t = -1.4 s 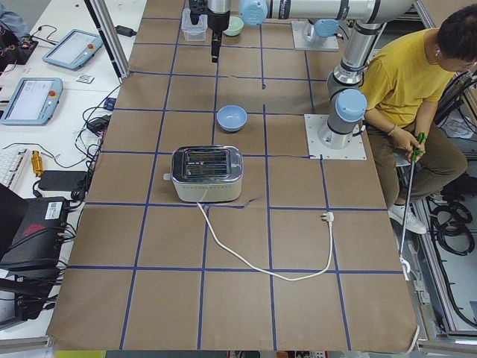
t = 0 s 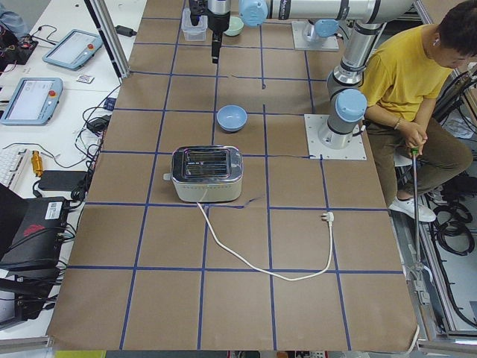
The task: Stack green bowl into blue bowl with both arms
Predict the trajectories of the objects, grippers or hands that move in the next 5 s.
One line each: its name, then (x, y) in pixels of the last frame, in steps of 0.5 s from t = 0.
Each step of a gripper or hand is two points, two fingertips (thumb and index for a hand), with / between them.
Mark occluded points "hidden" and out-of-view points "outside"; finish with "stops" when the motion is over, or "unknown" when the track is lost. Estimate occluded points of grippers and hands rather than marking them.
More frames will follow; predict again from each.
blue bowl: (232, 118) (232, 118) (232, 118) (232, 118) (232, 118) (232, 118) (232, 118) (229, 111) (220, 92) (216, 78) (221, 73)
green bowl: (232, 26) (232, 26) (232, 26) (232, 26) (232, 26) (232, 26) (232, 26) (231, 25) (228, 23) (226, 19) (224, 10)
green-handled reacher tool: (416, 211) (420, 204) (425, 197) (421, 185) (411, 173) (401, 161) (397, 155) stops
hand on the left: (425, 138)/(421, 148) (422, 136)/(419, 145) (419, 135)/(417, 142) (415, 131)/(416, 137) (406, 132)/(406, 139) (396, 133)/(395, 141) (405, 130)/(403, 139) (423, 122)/(421, 131) (425, 112)/(425, 118) (427, 105)/(429, 110) (429, 103)/(431, 110)
hand on the right: (420, 143)/(417, 152) (421, 142)/(420, 151) (422, 141)/(423, 150) (424, 137)/(426, 148) (413, 140)/(415, 150) (402, 143)/(403, 152) (407, 126)/(410, 136) (420, 104)/(425, 114) outside outside outside
robot's left gripper: (216, 64)/(218, 51) (216, 65)/(218, 51) (216, 65)/(218, 52) (217, 80)/(219, 66) (224, 107)/(225, 91) (229, 126)/(231, 111) (233, 133)/(234, 120) (233, 129)/(233, 127) (222, 117)/(222, 116) (217, 84)/(217, 83) (225, 78)/(225, 77)
robot's right gripper: outside outside outside outside (231, 6)/outside (223, 25)/(224, 15) (231, 38)/(230, 28) (235, 43)/(235, 33) (236, 42)/(236, 37) (231, 33)/(231, 33) (230, 15)/(230, 14)

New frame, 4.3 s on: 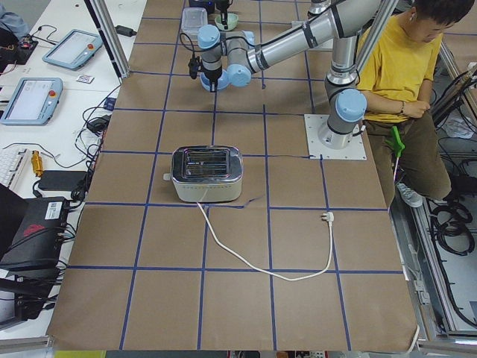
blue bowl: (215, 80) (219, 75) (224, 70) stops
green bowl: (227, 22) (225, 13) (223, 4) (222, 9) (222, 21) (222, 32) (224, 44) (225, 55) (227, 62) stops
small white case: hidden hidden (439, 98) (437, 101) (434, 105) (431, 109) (434, 110) (436, 110) (434, 113) stops
hand on the right: outside outside (433, 100)/(443, 104) (433, 102)/(441, 106) (434, 104)/(439, 109) (434, 107)/(438, 112) (434, 106)/(438, 113) (435, 106)/(439, 113) (452, 76)/(457, 75) (454, 62)/(458, 59) (454, 52)/(458, 47)
robot's left gripper: (216, 93)/(216, 93) (223, 77)/(223, 77) (228, 78)/(228, 78) (222, 77)/(222, 71) (207, 79)/(209, 65) (213, 66)/(215, 51) (214, 66)/(216, 51) stops
robot's right gripper: (233, 37)/(233, 36) (230, 21)/(230, 20) (229, 10)/(229, 10) (229, 10)/(229, 10) (225, 20)/(226, 20) (223, 49)/(223, 48) (223, 66)/(223, 66) (226, 72)/(226, 72) (228, 77)/(229, 76) (224, 77)/(227, 70) (211, 49)/(217, 38)

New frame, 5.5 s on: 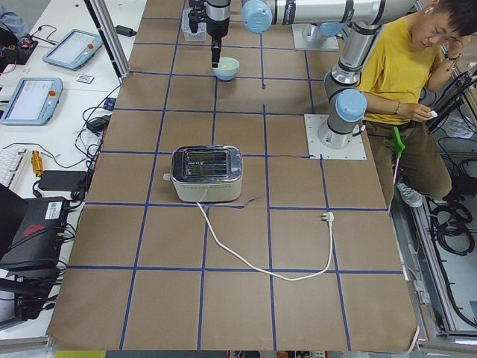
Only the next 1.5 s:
small white case: (433, 114) (434, 113) (435, 110) (439, 105)
hand on the right: (454, 41)/(458, 35) (454, 41)/(458, 35) (451, 53)/(456, 47) (442, 84)/(448, 86)
robot's right gripper: (216, 18)/(219, 8) (233, 4)/outside (238, 1)/outside (238, 0)/outside

